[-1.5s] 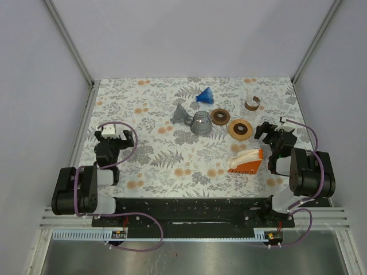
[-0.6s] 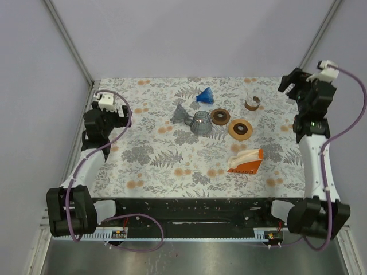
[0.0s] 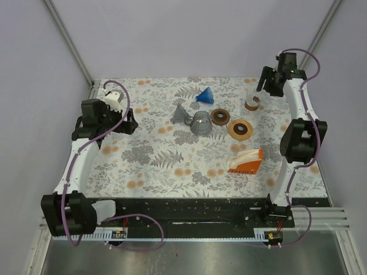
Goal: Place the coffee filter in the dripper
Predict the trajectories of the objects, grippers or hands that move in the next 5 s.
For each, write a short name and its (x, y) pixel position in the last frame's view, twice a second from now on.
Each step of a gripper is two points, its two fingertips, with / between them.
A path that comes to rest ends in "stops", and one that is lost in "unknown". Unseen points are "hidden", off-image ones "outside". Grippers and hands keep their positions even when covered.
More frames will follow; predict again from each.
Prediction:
glass carafe with brown collar: (252, 101) (249, 93) (245, 85) (191, 101) (179, 123) (166, 145) stops
light wooden ring: (240, 129) (240, 129) (240, 129) (240, 129) (240, 129) (240, 129) (240, 129) (240, 129) (240, 129) (241, 128) (237, 116)
robot's left gripper: (120, 120)/(137, 124) (121, 122)/(137, 126) (121, 123)/(137, 127) (117, 123)/(134, 128) (114, 123)/(132, 126) stops
robot's right gripper: (257, 90)/(270, 94) (261, 99)/(262, 99) (267, 90)/(267, 90) (189, 100)/(189, 100) (175, 129)/(175, 129) (169, 137)/(171, 136) (167, 126)/(180, 114) (238, 113)/(250, 113) (242, 124)/(248, 124) (244, 128)/(244, 128) (249, 114)/(249, 114)

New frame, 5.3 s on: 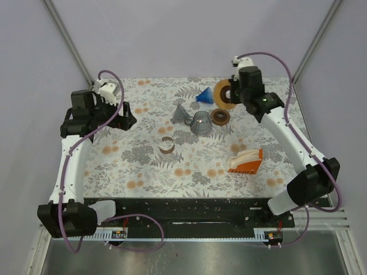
light wooden ring: (226, 95) (172, 111) (164, 114) (155, 109) (140, 102) (138, 99) (146, 100) (153, 102) (168, 115) (167, 129) (166, 136)
robot's left gripper: (119, 114)/(136, 120) (148, 112)/(160, 120) (156, 116)/(159, 117) (153, 116)/(155, 117) (140, 105)/(141, 107) (130, 106)/(130, 108) (139, 106)/(139, 106) (135, 101)/(133, 113) (128, 109)/(143, 125) (130, 135)/(146, 138) (133, 131)/(149, 133)
robot's right gripper: (232, 93)/(232, 93) (177, 108)/(177, 108) (169, 110)/(169, 110) (163, 118)/(177, 106) (172, 87)/(186, 83) (160, 96)/(173, 93) (155, 105)/(160, 104) (161, 105)/(161, 105) (177, 117)/(178, 117) (176, 129)/(176, 129) (173, 137)/(174, 137)

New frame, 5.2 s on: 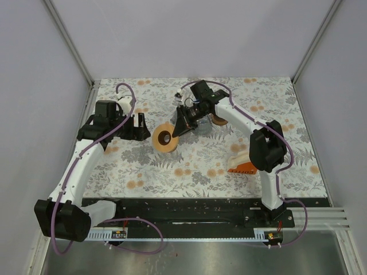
blue cone dripper: hidden hidden (205, 96) (205, 96) (206, 96) (205, 90) (201, 79) (178, 91) (163, 108) (158, 113) (154, 117)
robot's left gripper: (134, 132)/(150, 134) (136, 132)/(151, 133) (136, 132)/(152, 133) (130, 123)/(148, 125) (128, 124)/(145, 125) (128, 122)/(145, 122) (127, 116)/(144, 118) (123, 97)/(141, 100) (136, 103)/(152, 108) (150, 108)/(150, 108) (148, 114)/(149, 114)
robot's right gripper: (174, 137)/(174, 137) (176, 136)/(180, 136) (177, 131)/(186, 131) (203, 87)/(216, 87) (205, 99)/(213, 99) (206, 95)/(206, 95) (209, 88)/(209, 88) (179, 105)/(179, 105) (170, 116)/(170, 116) (164, 121)/(164, 121) (153, 127)/(158, 103)

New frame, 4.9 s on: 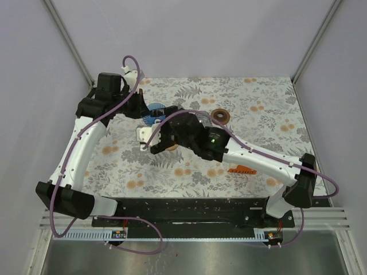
blue cone dripper: (155, 115) (157, 121) (162, 124) (165, 127) (166, 129) stops
robot's left gripper: (149, 112)/(150, 112) (152, 122)/(152, 122) (155, 123)/(156, 123) (159, 127)/(160, 127) (160, 130)/(160, 130) (160, 131)/(161, 131) (162, 131)/(162, 131) (161, 130)/(162, 130) (155, 121)/(164, 122) (150, 118)/(163, 120) (136, 114)/(151, 118)
robot's right gripper: (158, 132)/(158, 109) (160, 104)/(174, 92) (168, 118)/(169, 117) (172, 121)/(172, 121) (173, 124)/(173, 124) (174, 126)/(174, 126) (175, 126)/(175, 126) (175, 126)/(175, 126) (174, 125)/(174, 125) (169, 123)/(179, 118) (199, 116)/(210, 108)

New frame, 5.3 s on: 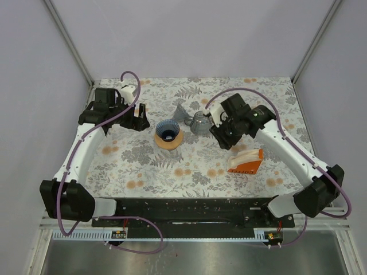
orange box of coffee filters: (245, 162) (245, 162) (245, 162) (245, 162) (245, 162) (241, 156) (233, 147) (227, 142) stops
robot's right gripper: (221, 147)/(226, 141) (232, 164)/(235, 157) (245, 141)/(259, 133) (257, 147)/(269, 148) (257, 154)/(265, 155) (258, 149)/(258, 149) (241, 134)/(241, 134) (234, 125)/(238, 122) (222, 130)/(225, 124) (223, 139)/(224, 132) (226, 140)/(226, 137)

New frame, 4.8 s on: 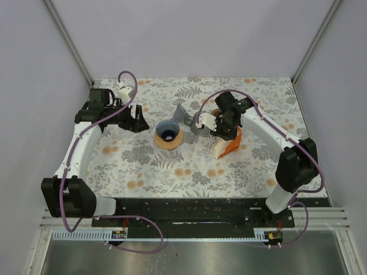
robot's left gripper: (136, 122)/(149, 127) (136, 122)/(149, 127) (137, 122)/(149, 127) (137, 122)/(149, 127) (137, 122)/(149, 127) (137, 122)/(149, 127) (137, 122)/(149, 127) (138, 121)/(150, 126) (163, 112)/(171, 123) (173, 119)/(180, 130) (189, 131)/(194, 143)
robot's right gripper: (226, 140)/(226, 139) (226, 141)/(227, 138) (228, 142)/(228, 140) (227, 139)/(228, 132) (227, 140)/(227, 137) (228, 140)/(228, 140) (228, 137)/(228, 137) (227, 135)/(227, 135) (225, 135)/(225, 135) (223, 141)/(224, 138) (219, 132)/(221, 127)

